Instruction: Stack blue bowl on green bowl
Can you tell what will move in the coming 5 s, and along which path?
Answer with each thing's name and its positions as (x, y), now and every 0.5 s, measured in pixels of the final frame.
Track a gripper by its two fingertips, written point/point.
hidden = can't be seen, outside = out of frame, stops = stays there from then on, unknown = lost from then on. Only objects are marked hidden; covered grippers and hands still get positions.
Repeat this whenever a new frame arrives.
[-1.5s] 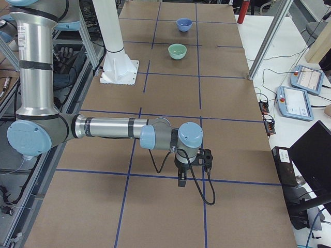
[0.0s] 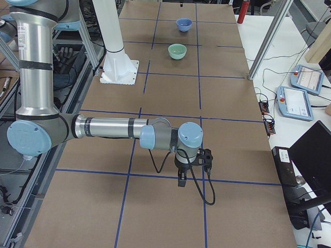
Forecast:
blue bowl: (184, 24) (184, 24) (184, 24) (184, 24) (184, 25) (183, 25) (183, 27) (184, 30) (184, 32) (183, 38) (180, 45)
left gripper: (182, 7)/(182, 6) (183, 17)/(183, 15) (183, 22)/(183, 20) (182, 23)/(182, 21) (182, 23)/(182, 21) (182, 22)/(182, 21) (181, 24)/(182, 23) (181, 26)/(182, 25) (181, 28)/(181, 27) (179, 34)/(179, 33) (177, 42)/(177, 40)

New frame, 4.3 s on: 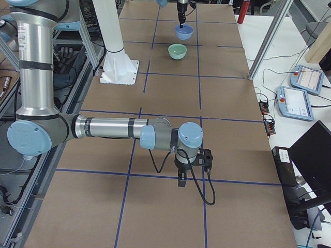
blue bowl: (184, 32) (181, 44) (180, 46) (179, 47) stops
left gripper: (181, 28)/(181, 27) (177, 40)/(178, 39) (176, 42)/(177, 41) (176, 43)/(176, 41) (175, 44)/(176, 42) (178, 31)/(179, 29) (182, 15)/(182, 14) outside outside outside outside

